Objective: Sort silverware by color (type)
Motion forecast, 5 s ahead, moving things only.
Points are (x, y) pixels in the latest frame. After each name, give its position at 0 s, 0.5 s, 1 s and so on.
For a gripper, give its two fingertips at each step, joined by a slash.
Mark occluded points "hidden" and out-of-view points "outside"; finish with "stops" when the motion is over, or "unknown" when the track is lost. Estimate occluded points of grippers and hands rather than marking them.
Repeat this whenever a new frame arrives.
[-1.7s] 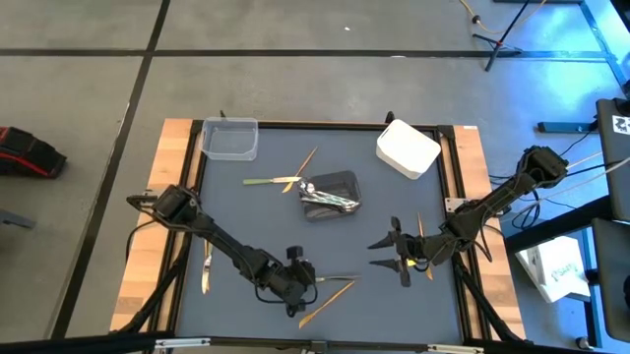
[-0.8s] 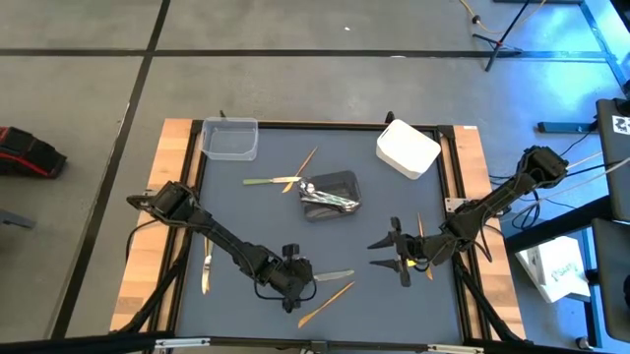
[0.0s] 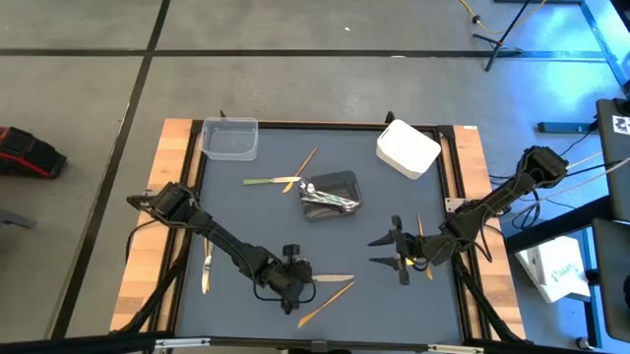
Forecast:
green-handled knife: (325, 278) (314, 259) (290, 209) (261, 160) (241, 144) (235, 138) stops
robot's left gripper: (306, 274)/(306, 277) (298, 262)/(298, 266) (273, 210)/(274, 215) (243, 162)/(245, 165) (226, 147)/(228, 149) (223, 145)/(225, 148) (231, 132)/(233, 135) (223, 135)/(225, 138) (223, 133)/(226, 139) (261, 154)/(263, 160) (272, 175)/(273, 182)
robot's right gripper: (369, 259)/(368, 246) (367, 258)/(366, 245) (358, 230)/(360, 217) (354, 190)/(360, 179) (357, 180)/(363, 170) stops

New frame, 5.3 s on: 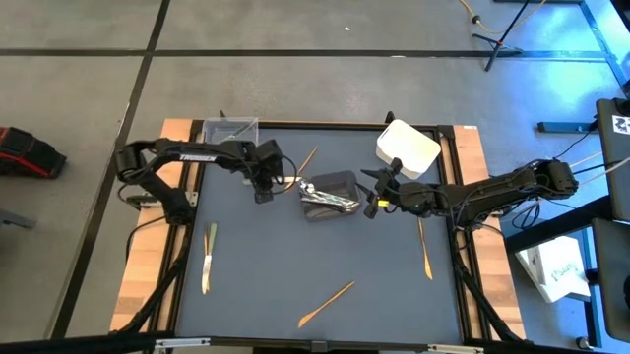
green-handled knife: (272, 180) (272, 180) (273, 180) (274, 178) (272, 168) (251, 131) (243, 127) (236, 134) stops
robot's left gripper: (271, 180)/(272, 186) (268, 179)/(269, 184) (268, 183)/(268, 186) (268, 183)/(268, 186) (266, 171)/(266, 175) (246, 132)/(247, 136) (237, 128)/(239, 131) (228, 134)/(231, 138) (240, 134)/(245, 140) (260, 187)/(263, 193) (230, 215)/(236, 221)

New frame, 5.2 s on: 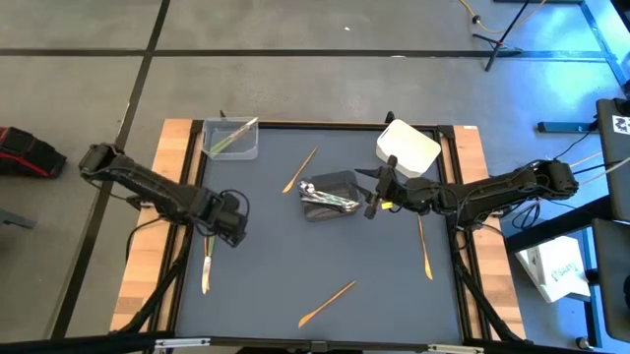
robot's left gripper: (222, 226)/(229, 231) (216, 236)/(223, 240) (209, 235)/(216, 239) (211, 236)/(218, 241) (216, 240)/(223, 246) (213, 244)/(219, 249) (213, 247)/(219, 252) (216, 247)/(218, 250) (236, 250)/(238, 253) (268, 204)/(269, 208) (276, 157)/(277, 161)
robot's right gripper: (350, 181)/(355, 170) (348, 196)/(351, 184) (348, 196)/(351, 184) (348, 196)/(351, 185) (348, 196)/(351, 185) (348, 197)/(351, 185) stops

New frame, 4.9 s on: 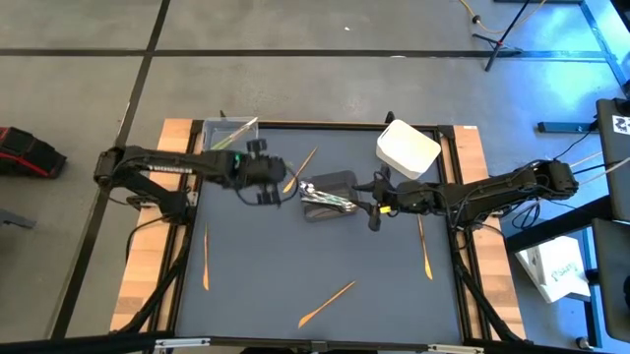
slim gold knife: (300, 170) (300, 170) (300, 170) (300, 170) (300, 170) (300, 170) (300, 170) (300, 169) (294, 167) (297, 175) (309, 191)
robot's left gripper: (276, 166)/(276, 170) (265, 127)/(266, 131) (247, 125)/(248, 129) (241, 121)/(245, 127) (280, 125)/(285, 131) (303, 142)/(307, 148) (309, 155)/(313, 161) (303, 158)/(307, 163) (304, 160)/(305, 161) (305, 151)/(305, 152) (321, 173)/(321, 175)

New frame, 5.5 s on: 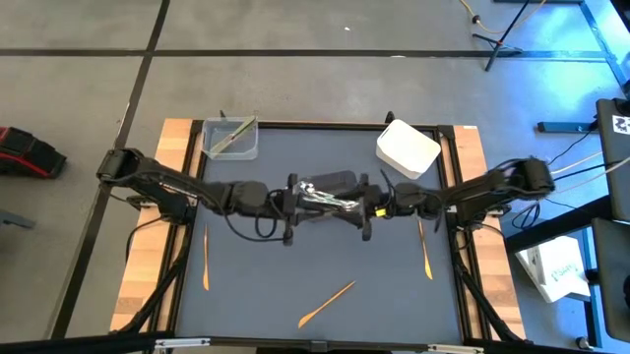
slim gold knife: (320, 207) (324, 214) (325, 215) (329, 204) (371, 169) (405, 142) stops
robot's left gripper: (323, 211)/(323, 214) (324, 219)/(324, 222) (324, 221)/(323, 223) (309, 202)/(310, 211) (305, 200)/(306, 208) (304, 201)/(306, 209) (304, 201)/(306, 209) (307, 214)/(307, 222) (304, 256)/(303, 264) (307, 289)/(306, 299) (308, 322)/(307, 332)
robot's right gripper: (334, 212)/(334, 197) (311, 228)/(310, 208) (311, 222)/(310, 221) (326, 205)/(326, 204) (386, 147)/(387, 146) (403, 141)/(403, 141) (406, 145)/(410, 142) (374, 171)/(381, 160) (356, 271)/(351, 256) (349, 293)/(344, 280) (349, 304)/(343, 290)

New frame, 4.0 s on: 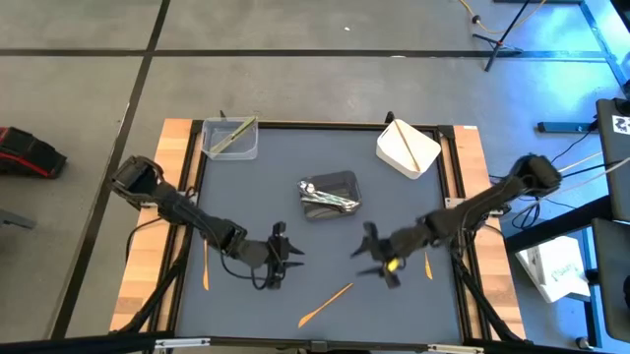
slim gold knife: (326, 305) (326, 305) (326, 305) (326, 305) (326, 304) (328, 301) (329, 298) (331, 291) (339, 262) (350, 214) (368, 156)
robot's left gripper: (304, 256)/(303, 264) (307, 289)/(306, 299) (308, 322)/(307, 332) (305, 320)/(304, 330) (311, 313)/(310, 323) (309, 315)/(308, 325) (310, 315)/(309, 325) (305, 309)/(303, 319) (310, 308)/(306, 317) (304, 281)/(300, 290) (295, 245)/(293, 254)
robot's right gripper: (356, 271)/(351, 256) (349, 293)/(344, 280) (349, 304)/(343, 290) (346, 297)/(342, 283) (334, 303)/(331, 290) (330, 298)/(330, 296) (330, 297)/(330, 296) (333, 289)/(333, 288) (338, 264)/(338, 263) (354, 218)/(355, 217) (374, 159)/(375, 158)

